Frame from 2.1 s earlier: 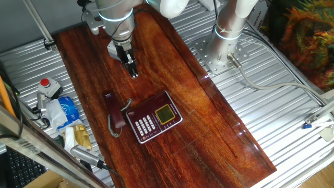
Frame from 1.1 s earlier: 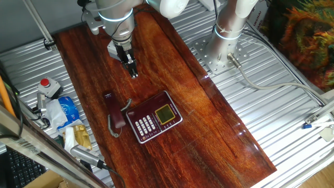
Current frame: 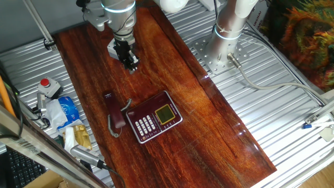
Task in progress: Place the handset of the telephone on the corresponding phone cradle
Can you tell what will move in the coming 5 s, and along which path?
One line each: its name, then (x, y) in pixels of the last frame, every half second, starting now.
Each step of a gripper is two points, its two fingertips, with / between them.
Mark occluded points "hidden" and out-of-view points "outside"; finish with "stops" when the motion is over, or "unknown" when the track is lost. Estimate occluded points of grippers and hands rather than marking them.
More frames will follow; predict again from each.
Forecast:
gripper: (131, 72)/(126, 67) (129, 70)/(128, 70) (128, 70)/(128, 70) (128, 70)/(128, 70) (128, 70)/(128, 70) (124, 71)/(124, 71) (103, 78)/(103, 78) (95, 91)/(95, 91) (97, 101)/(97, 101) (98, 106)/(98, 106) (102, 104)/(97, 104)

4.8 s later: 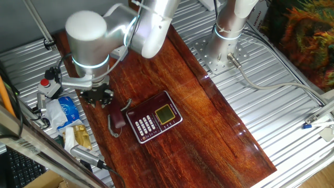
gripper: (99, 106)/(98, 106) (108, 101)/(98, 101) (112, 103)/(103, 104) (118, 102)/(108, 104) (121, 103)/(108, 105) (122, 106)/(109, 108) (121, 106)/(108, 108) (122, 108)/(109, 109) (122, 109)/(106, 111) stops

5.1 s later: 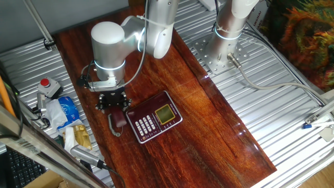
maroon telephone handset: (115, 109) (114, 109) (114, 109) (113, 107) (113, 104) (114, 100) (115, 96) (118, 92) (121, 92) stops
gripper: (122, 110)/(105, 112) (122, 110)/(105, 112) (119, 112)/(109, 113) (118, 111)/(107, 111) (117, 108)/(107, 107) (118, 103)/(107, 100) (117, 99)/(108, 94) (118, 97)/(111, 90) (120, 97)/(116, 88) stops

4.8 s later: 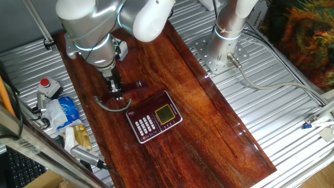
maroon telephone handset: (122, 92) (123, 92) (123, 92) (123, 92) (123, 91) (123, 91) (123, 91) (124, 90) (123, 91) (125, 91) (134, 96)
gripper: (120, 97)/(119, 87) (121, 97)/(118, 87) (121, 96)/(118, 87) (122, 96)/(118, 87) (121, 96)/(117, 88) (122, 96)/(118, 87) (122, 96)/(117, 88) (123, 96)/(116, 89) (123, 95)/(116, 88) (123, 96)/(118, 87) (130, 99)/(126, 90)

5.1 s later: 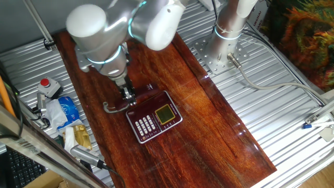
maroon telephone handset: (136, 97) (139, 100) (142, 102) (144, 104) (146, 103) (148, 103) (149, 103) (149, 103) (148, 104) (147, 105) (146, 105)
gripper: (131, 100)/(127, 91) (137, 107)/(134, 98) (139, 107)/(136, 98) (141, 109)/(138, 100) (144, 108)/(141, 99) (147, 108)/(143, 99) (147, 107)/(143, 98) (147, 107)/(143, 99) (147, 108)/(143, 99) (144, 110)/(140, 101) (144, 110)/(140, 101)

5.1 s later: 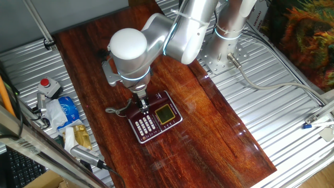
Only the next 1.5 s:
gripper: (143, 110)/(139, 101) (143, 110)/(139, 101) (145, 110)/(137, 96) (145, 103)/(135, 89)

